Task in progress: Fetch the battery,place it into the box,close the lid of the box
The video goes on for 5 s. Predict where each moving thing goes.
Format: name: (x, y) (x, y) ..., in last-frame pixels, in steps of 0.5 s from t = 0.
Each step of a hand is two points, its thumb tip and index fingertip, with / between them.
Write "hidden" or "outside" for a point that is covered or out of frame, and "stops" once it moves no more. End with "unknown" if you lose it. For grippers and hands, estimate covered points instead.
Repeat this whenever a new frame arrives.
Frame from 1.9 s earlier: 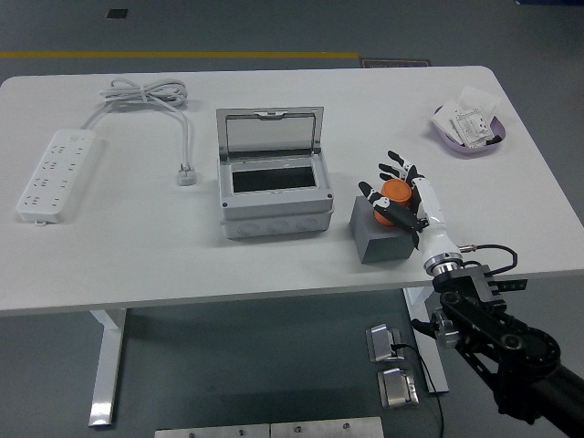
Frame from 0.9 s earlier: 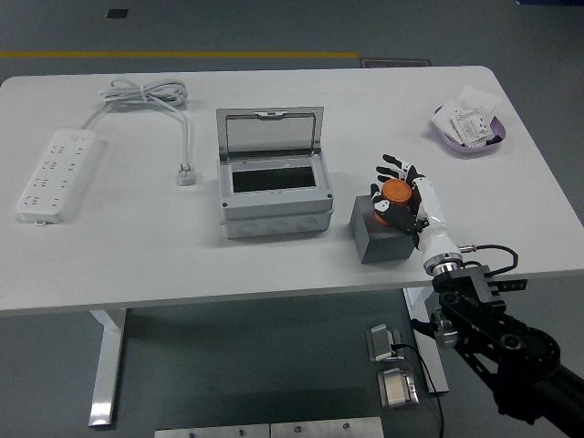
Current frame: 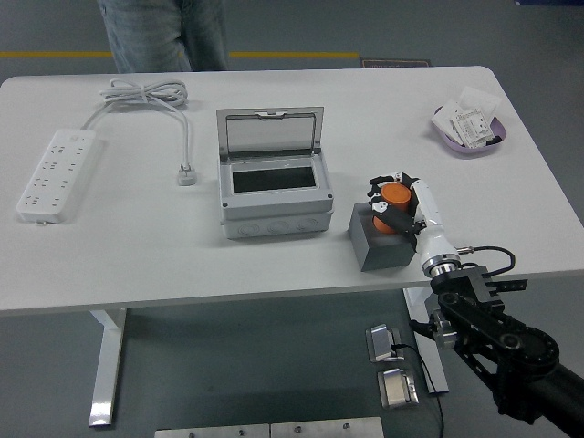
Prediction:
orange cylindrical battery: (391, 208) (394, 176) (323, 162) (284, 166) (279, 167) (277, 166) (275, 171) (279, 178) (280, 178) (268, 180) (262, 181)
white and black robot hand: (373, 197)/(370, 182) (371, 165)/(368, 145) (296, 162)/(287, 147) (258, 175)/(249, 162) (254, 177)/(246, 166) (252, 175)/(244, 165) (244, 178)/(237, 141) (228, 167)/(242, 110) (219, 125)/(235, 60) (224, 112)/(242, 56) (236, 99)/(260, 66)
human hand on the left: outside outside (256, 32)/(256, 42) (220, 95)/(214, 106) (223, 131)/(218, 135) (224, 146)/(220, 143) stops
human hand on the right: outside outside outside (328, 96)/(335, 109) (313, 125)/(325, 135) (307, 136)/(321, 144) (307, 134)/(322, 140) (310, 139)/(316, 141) (319, 165)/(295, 176) (328, 153)/(319, 167) (322, 133)/(324, 153)

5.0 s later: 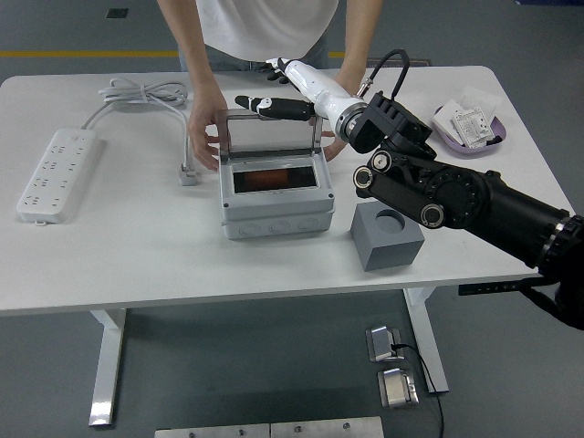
transparent hinged box lid: (270, 131) (270, 131) (270, 134) (271, 145) (272, 161) (273, 170) stops
white and black robot hand: (236, 99)/(260, 66) (259, 98)/(286, 82) (253, 126)/(276, 104) (243, 155)/(264, 124) (241, 181)/(260, 145) (269, 180)/(287, 145) (291, 145)/(310, 104) (433, 119)/(428, 104) (477, 103)/(449, 87) (490, 92)/(466, 83) (502, 84)/(483, 80)
human hand on the left: (224, 146)/(220, 141) (224, 146)/(220, 141) (224, 144)/(220, 140) (225, 140)/(220, 139) (226, 146)/(220, 146) (209, 80)/(213, 91) (108, 13)/(117, 26) outside outside outside outside
human hand on the right: (322, 133)/(324, 153) (307, 139)/(322, 138) (309, 133)/(324, 146) (312, 127)/(332, 137) (309, 135)/(334, 144) (309, 129)/(324, 136) outside outside outside outside outside

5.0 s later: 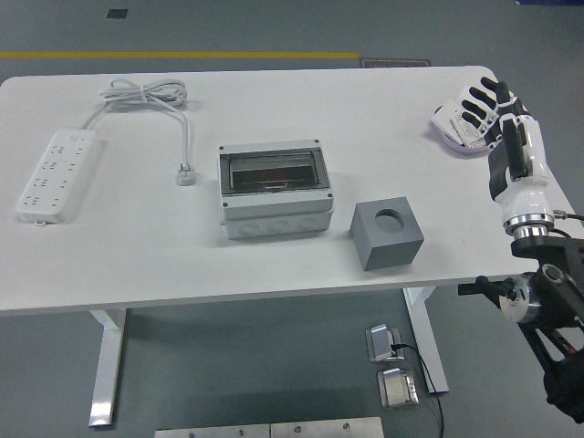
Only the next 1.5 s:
white and black robot hand: (502, 84)/(483, 80) (488, 106)/(460, 105) (500, 67)/(465, 75) (509, 84)/(488, 87)

